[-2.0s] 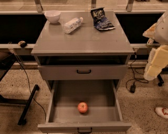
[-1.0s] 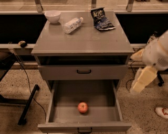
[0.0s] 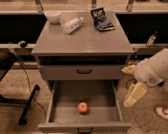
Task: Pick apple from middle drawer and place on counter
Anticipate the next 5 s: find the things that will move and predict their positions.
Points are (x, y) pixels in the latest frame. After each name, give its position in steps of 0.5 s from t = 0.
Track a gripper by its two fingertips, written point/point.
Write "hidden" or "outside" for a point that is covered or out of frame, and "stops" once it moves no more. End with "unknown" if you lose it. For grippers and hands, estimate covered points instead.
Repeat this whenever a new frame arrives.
robot gripper: (122, 70)/(126, 105) (118, 79)/(117, 113) (115, 79)/(112, 112) (110, 82)/(107, 113) (104, 86)/(101, 116) (100, 89)/(98, 117) (95, 91)/(93, 119) (87, 93)/(83, 120) (84, 94)/(80, 120) (82, 96)/(77, 120) (81, 97)/(76, 118)

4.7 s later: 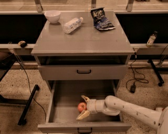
red apple: (83, 108) (83, 108) (82, 108) (82, 107) (85, 104) (89, 98) (94, 93) (102, 90) (105, 88) (106, 86) (104, 79)
robot gripper: (82, 96)/(77, 119) (81, 98)/(76, 117) (80, 101)/(76, 114) (79, 101)/(76, 113) (82, 97)/(79, 109) (86, 92)/(84, 104) (90, 87)/(89, 100) (97, 83)/(98, 97) (99, 81)/(100, 94) (101, 79)/(101, 92) (100, 71)/(99, 84)

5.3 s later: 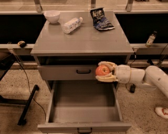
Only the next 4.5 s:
red apple: (103, 72) (100, 61) (97, 51) (98, 45) (99, 42) (99, 42) (98, 42) (98, 42) (96, 43) (96, 43)
robot gripper: (99, 64)/(96, 77) (96, 54)/(93, 66) (93, 44)/(90, 56) (95, 38)/(90, 48) (96, 35)/(91, 45) (96, 35)/(91, 45) (96, 36)/(90, 44) (96, 36)/(90, 46) (98, 37)/(89, 51) (101, 33)/(90, 52)

